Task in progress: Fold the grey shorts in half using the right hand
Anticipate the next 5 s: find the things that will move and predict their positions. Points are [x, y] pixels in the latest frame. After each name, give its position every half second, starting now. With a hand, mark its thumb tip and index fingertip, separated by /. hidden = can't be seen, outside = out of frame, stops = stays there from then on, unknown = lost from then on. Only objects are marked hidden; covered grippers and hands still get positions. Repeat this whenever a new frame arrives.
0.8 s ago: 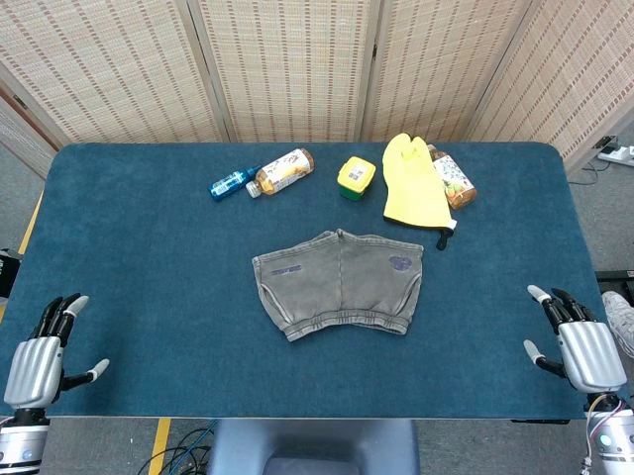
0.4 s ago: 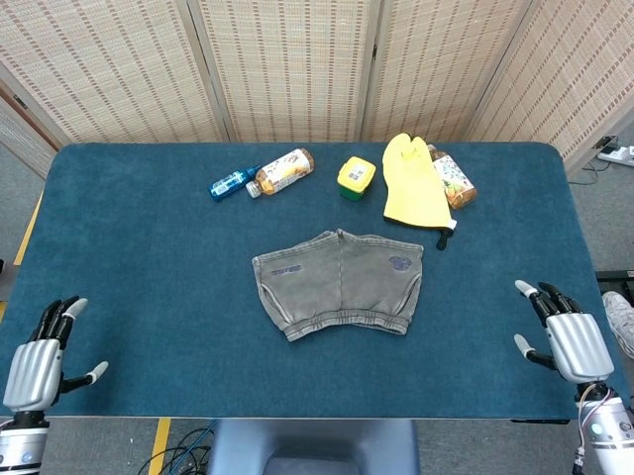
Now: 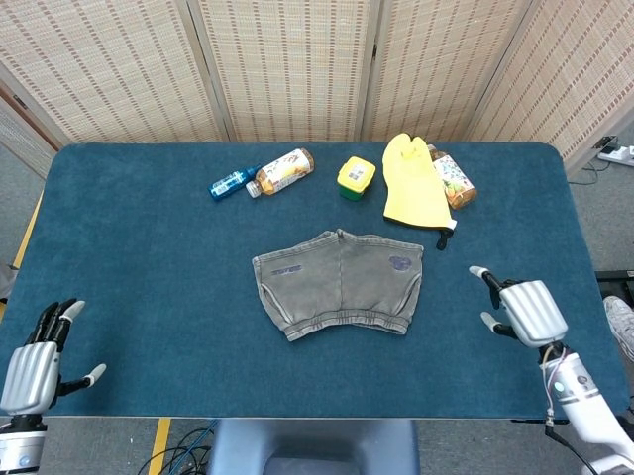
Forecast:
grey shorts: [340, 282] [340, 282] [340, 282] [340, 282] [356, 284] [357, 284] [341, 285] [331, 285] [325, 286] stops
left robot hand: [104, 366]/[83, 303] [98, 370]/[76, 307] [94, 372]/[72, 309] [93, 373]/[71, 310] [95, 371]/[72, 308] [91, 371]/[68, 309] [85, 374]/[60, 312] [80, 376]/[55, 314] [76, 378]/[51, 316] stops
right robot hand: [482, 315]/[471, 268] [450, 307]/[435, 271] [422, 301]/[404, 274] [413, 294]/[400, 278] [429, 290]/[418, 279] [409, 279]/[399, 268] [354, 280]/[343, 270] [313, 293]/[302, 284] [296, 305]/[285, 298] [290, 311]/[253, 291] [305, 288]/[271, 256]

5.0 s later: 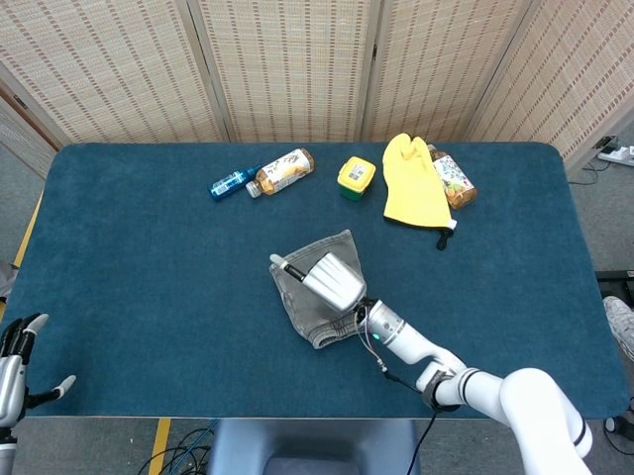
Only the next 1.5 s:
left robot hand: [74, 377]/[47, 316] [87, 366]/[63, 304] [101, 363]/[81, 299] [109, 363]/[92, 299]
right robot hand: [305, 288]/[271, 256] [404, 281]/[380, 235] [496, 314]/[488, 258] [537, 338]/[540, 281]

